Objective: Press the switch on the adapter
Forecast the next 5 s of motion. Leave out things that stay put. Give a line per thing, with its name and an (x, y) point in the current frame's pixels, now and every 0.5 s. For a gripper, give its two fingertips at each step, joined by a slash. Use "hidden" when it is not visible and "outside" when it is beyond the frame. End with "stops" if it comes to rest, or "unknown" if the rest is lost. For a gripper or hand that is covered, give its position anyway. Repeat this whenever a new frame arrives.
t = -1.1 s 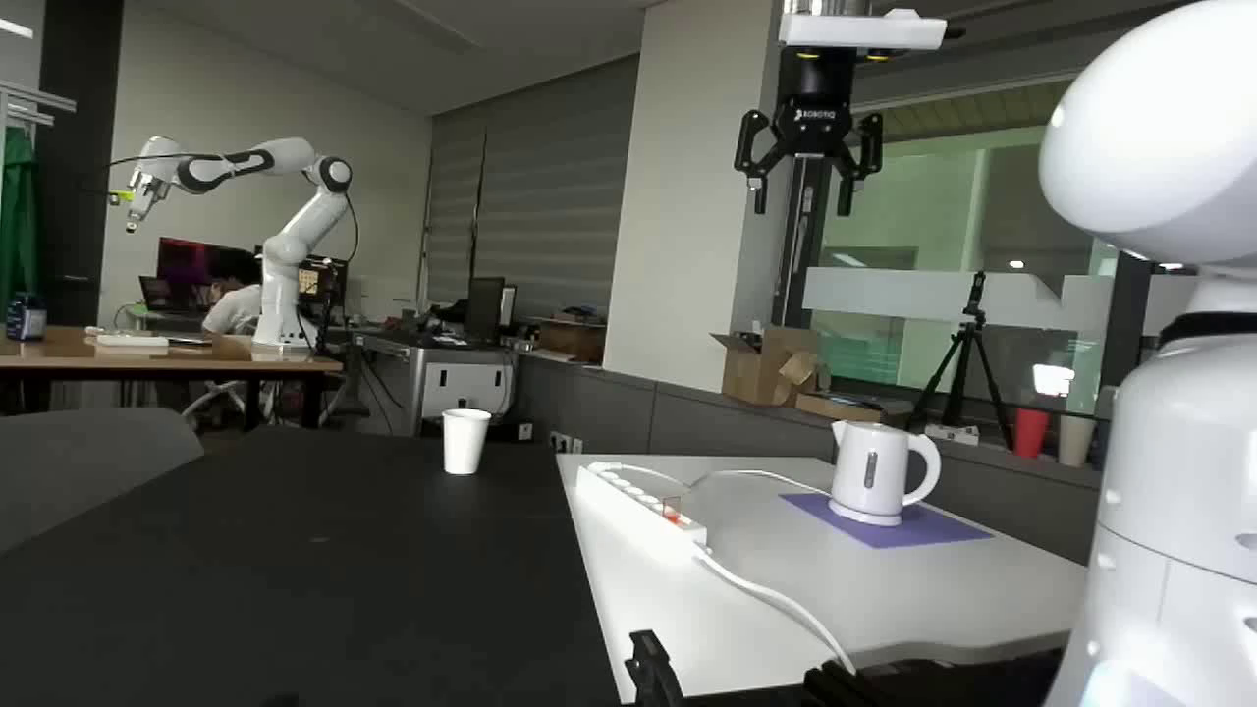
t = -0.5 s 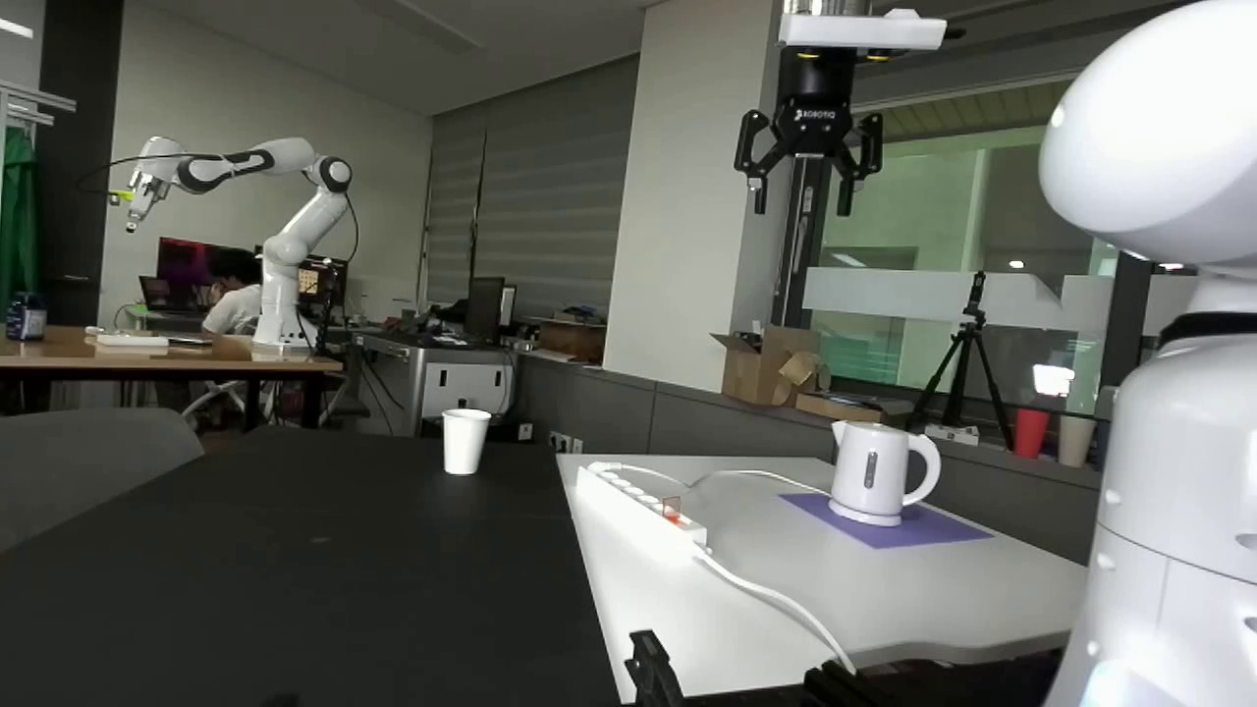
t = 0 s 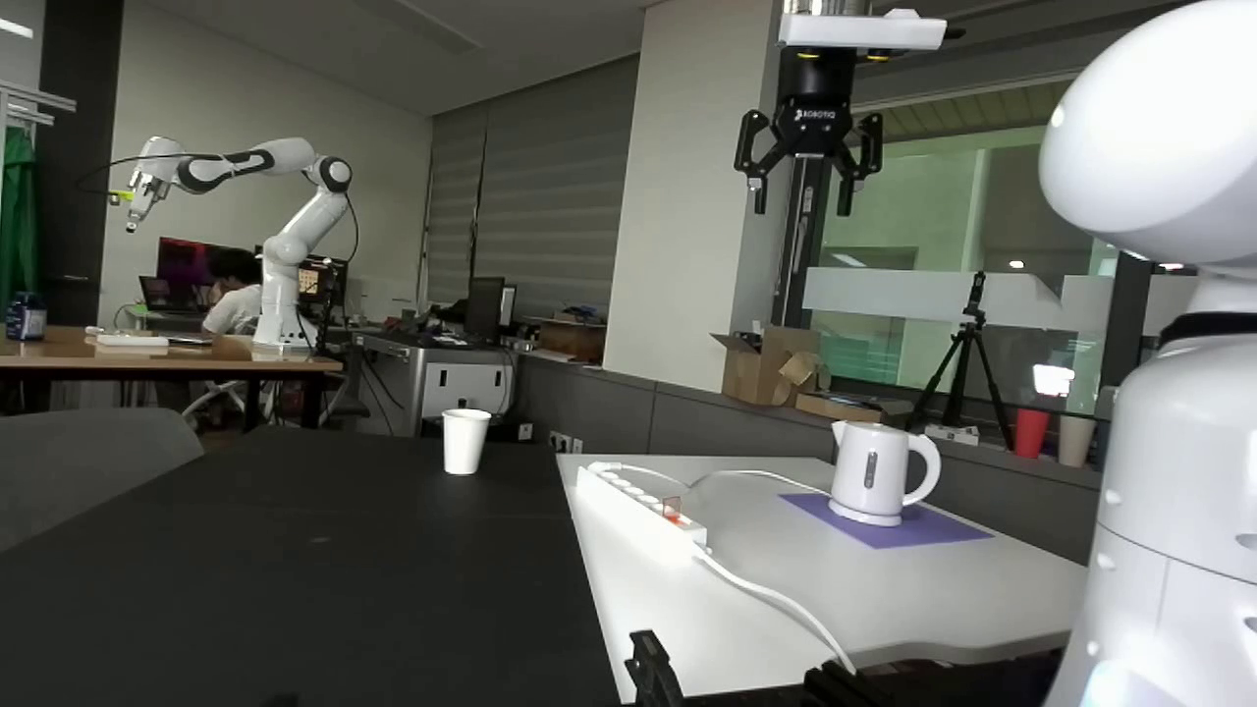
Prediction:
gripper: (837, 214)/(762, 212) (837, 214)/(762, 212) (837, 214)/(762, 212) (820, 223)/(750, 220) (786, 306)/(726, 301) (748, 373)/(696, 374) (737, 394)/(691, 399) (737, 393)/(691, 398) (735, 402)/(689, 407) (717, 446)/(685, 450) (696, 475)/(686, 476)

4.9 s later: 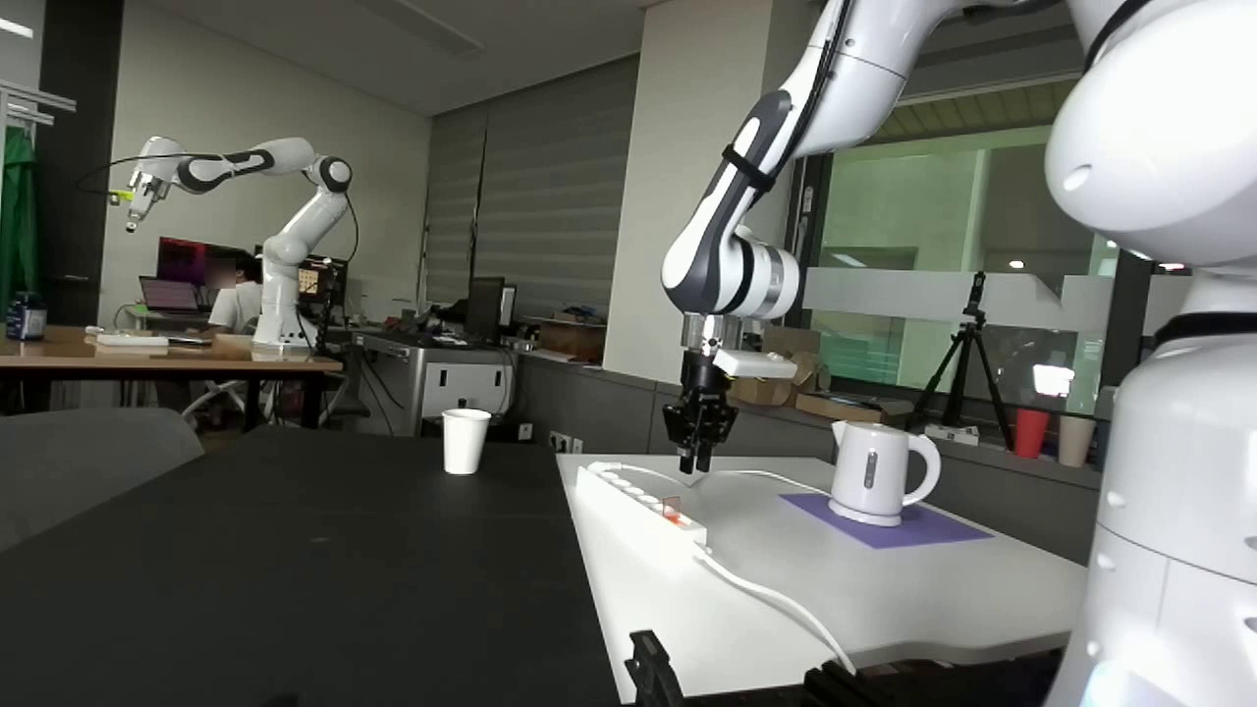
gripper: (701, 468)/(685, 470) (689, 492)/(688, 492) (689, 501)/(689, 501) (689, 501)/(689, 502) (686, 515)/(686, 515) (676, 518)/(676, 519) (676, 519)/(675, 519) (672, 519)/(671, 519) (668, 519)/(668, 519) (670, 492)/(669, 492) (699, 459)/(690, 466)

